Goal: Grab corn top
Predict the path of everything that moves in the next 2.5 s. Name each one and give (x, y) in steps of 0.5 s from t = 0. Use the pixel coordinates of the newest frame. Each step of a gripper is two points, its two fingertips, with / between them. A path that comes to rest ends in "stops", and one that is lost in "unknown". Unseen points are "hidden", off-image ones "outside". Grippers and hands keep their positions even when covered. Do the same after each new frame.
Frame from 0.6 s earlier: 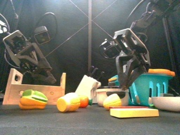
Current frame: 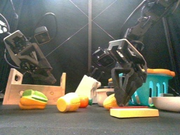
yellow toy corn top: (112, 102) (110, 102) (109, 102) stops
right gripper: (121, 106)/(124, 106) (118, 108)/(121, 107) (123, 100)/(125, 99) (117, 93)/(121, 95) (109, 93)/(116, 96) (106, 100)/(116, 101)

